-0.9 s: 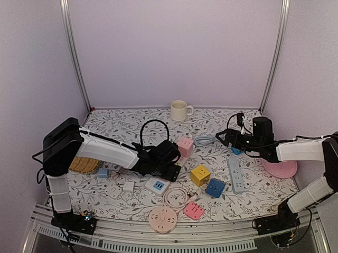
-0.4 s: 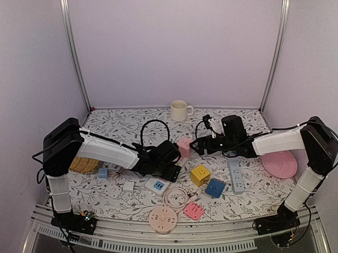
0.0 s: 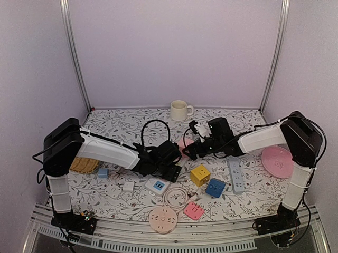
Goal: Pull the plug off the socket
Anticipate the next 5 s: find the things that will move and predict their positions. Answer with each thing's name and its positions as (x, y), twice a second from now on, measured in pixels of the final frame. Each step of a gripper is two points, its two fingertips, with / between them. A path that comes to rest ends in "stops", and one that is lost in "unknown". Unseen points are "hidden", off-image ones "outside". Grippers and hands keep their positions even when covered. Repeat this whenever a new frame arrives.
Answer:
pink cube plug: (185, 147) (187, 146) (189, 147) (191, 148) (186, 134) (198, 130) (216, 152) (219, 154) (221, 158) stops
white power strip with coloured sockets: (171, 168) (172, 168) (174, 168) (176, 169) (176, 170) (172, 168) (167, 164) (166, 164) stops
robot's left gripper: (162, 167)/(178, 175) (163, 167)/(179, 175) (165, 168)/(181, 175) (167, 169)/(182, 176) (166, 169)/(182, 177) (162, 167)/(178, 173) (158, 164)/(173, 169) (156, 163)/(172, 169) (156, 163)/(172, 169) (156, 163)/(171, 168) (154, 158)/(173, 164)
robot's right gripper: (183, 152)/(196, 143) (182, 152)/(190, 145) (184, 153)/(193, 146) (187, 155)/(196, 147) (178, 137)/(188, 130) (193, 134)/(204, 130) (210, 154)/(221, 153) (213, 156)/(224, 156) (214, 159)/(225, 160) (214, 159)/(227, 160) (214, 156)/(232, 158)

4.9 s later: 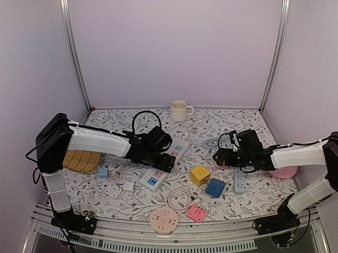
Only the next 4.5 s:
robot's left gripper: (154, 159)/(172, 166) (154, 150)/(173, 156) (137, 135)/(157, 138) (106, 134)/(125, 132) (94, 135)/(112, 131) (80, 135)/(97, 130) (67, 138)/(85, 135) (73, 132)/(91, 130) (75, 129)/(93, 128) (75, 129)/(93, 128)
robot's right gripper: (214, 157)/(231, 158) (219, 151)/(236, 153) (231, 132)/(250, 134) (261, 122)/(278, 127) (266, 132)/(283, 136) (259, 134)/(276, 135) (258, 130)/(275, 131) (257, 128)/(274, 129) stops

